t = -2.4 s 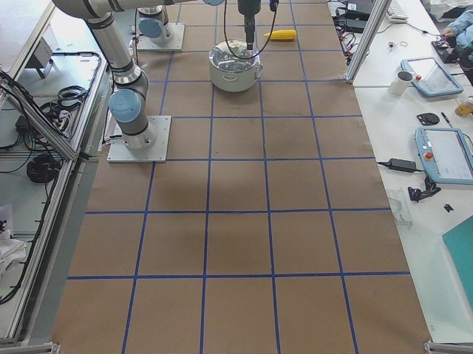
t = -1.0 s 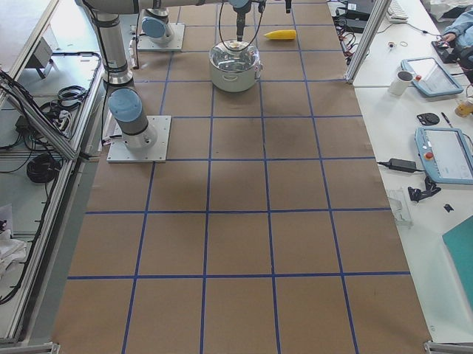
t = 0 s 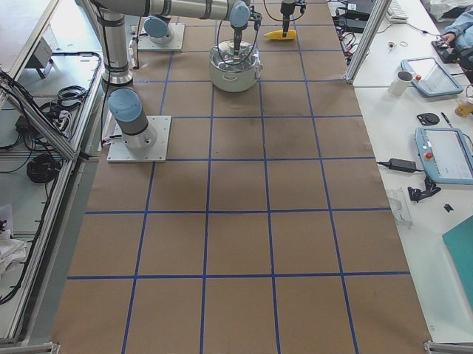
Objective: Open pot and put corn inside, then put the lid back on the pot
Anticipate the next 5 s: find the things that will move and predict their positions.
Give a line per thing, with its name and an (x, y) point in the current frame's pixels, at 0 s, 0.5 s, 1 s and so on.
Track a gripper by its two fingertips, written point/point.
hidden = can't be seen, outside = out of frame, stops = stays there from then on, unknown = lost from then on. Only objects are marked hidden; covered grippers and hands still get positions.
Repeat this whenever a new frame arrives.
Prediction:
glass pot lid: (234, 56) (234, 56) (234, 56) (234, 55) (233, 47) (236, 44) (241, 55) (246, 65) stops
yellow corn cob: (282, 35) (282, 35) (282, 29) (283, 22) (279, 10) (279, 4) hidden hidden hidden (234, 45) (234, 56)
robot's left gripper: (283, 28)/(283, 36) (281, 34)/(281, 42) (282, 34)/(282, 38) (282, 24)/(283, 28) (277, 14)/(278, 17) (276, 9)/(277, 13) (273, 8)/(273, 11) (263, 23)/(263, 26) (248, 40)/(249, 43) (237, 50)/(237, 53) (233, 53)/(233, 57)
robot's right gripper: (237, 43)/(236, 55) (236, 44)/(235, 55) (236, 47)/(235, 54) (236, 47)/(235, 53) (236, 39)/(235, 45) (239, 35)/(237, 42) (247, 46)/(247, 53) (247, 52)/(247, 60) stops

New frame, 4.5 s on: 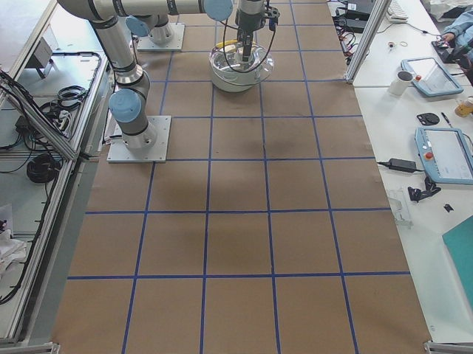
glass pot lid: (245, 66) (245, 66) (245, 66) (244, 65) (241, 56) (238, 50) (237, 49) (235, 49) (234, 50) stops
yellow corn cob: (234, 44) (234, 56) (234, 66) stops
robot's left gripper: (238, 50)/(238, 53) (233, 53)/(233, 57) (232, 48)/(233, 57) (238, 38)/(238, 49) (254, 12)/(255, 22) outside/(264, 2) outside outside stops
robot's right gripper: (246, 52)/(245, 60) (246, 52)/(245, 60) (246, 52)/(245, 60) (245, 52)/(245, 60) (241, 46)/(241, 53) (241, 37)/(240, 44) (240, 36)/(239, 43) (238, 40)/(237, 47) stops

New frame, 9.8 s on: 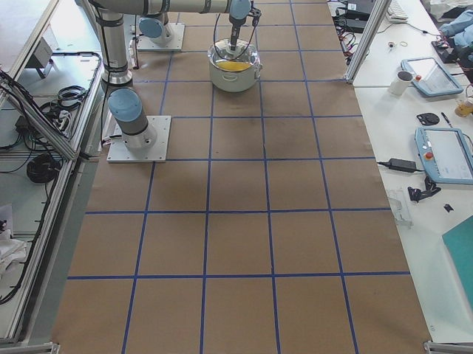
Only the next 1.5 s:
robot's right gripper: (234, 44)/(233, 50) (235, 42)/(233, 50) (237, 36)/(234, 48) (243, 35)/(240, 48)

